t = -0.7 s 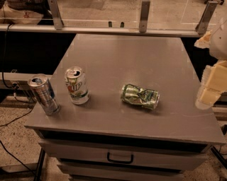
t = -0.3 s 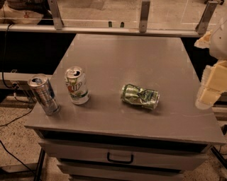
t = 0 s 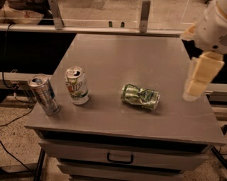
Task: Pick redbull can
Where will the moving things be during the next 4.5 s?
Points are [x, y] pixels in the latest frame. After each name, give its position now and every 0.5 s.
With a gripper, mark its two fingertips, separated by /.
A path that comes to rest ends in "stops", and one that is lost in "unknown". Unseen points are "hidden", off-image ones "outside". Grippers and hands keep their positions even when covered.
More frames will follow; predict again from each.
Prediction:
silver and blue Red Bull can: [44, 95] [44, 95] [44, 95] [44, 95] [44, 95] [44, 95] [44, 95] [43, 94] [44, 86] [46, 78]
robot gripper: [189, 98]/[183, 37] [140, 77]/[129, 16] [90, 75]/[78, 18] [52, 86]/[39, 35] [46, 94]/[34, 46] [46, 98]/[34, 53] [45, 104]/[32, 66] [39, 99]/[33, 79] [38, 91]/[35, 76] [40, 83]/[38, 68]

